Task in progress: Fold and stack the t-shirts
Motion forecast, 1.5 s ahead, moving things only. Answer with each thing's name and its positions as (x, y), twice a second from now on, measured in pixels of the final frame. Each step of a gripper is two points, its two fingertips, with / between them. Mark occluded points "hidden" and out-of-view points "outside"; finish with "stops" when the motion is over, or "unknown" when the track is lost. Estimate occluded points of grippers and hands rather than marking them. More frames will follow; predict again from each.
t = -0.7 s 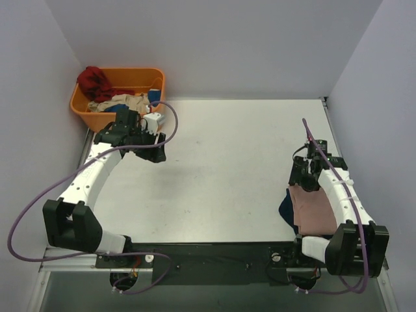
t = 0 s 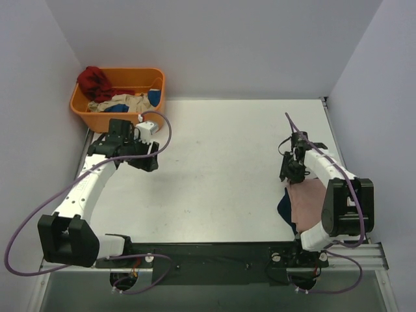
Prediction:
robot's left gripper: (145, 161)/(158, 166) (138, 156)/(155, 161) (129, 173)/(148, 173) (124, 179)/(144, 177)
robot's right gripper: (283, 180)/(290, 182) (281, 154)/(306, 158) (278, 166)/(300, 169) (276, 168)/(299, 171)

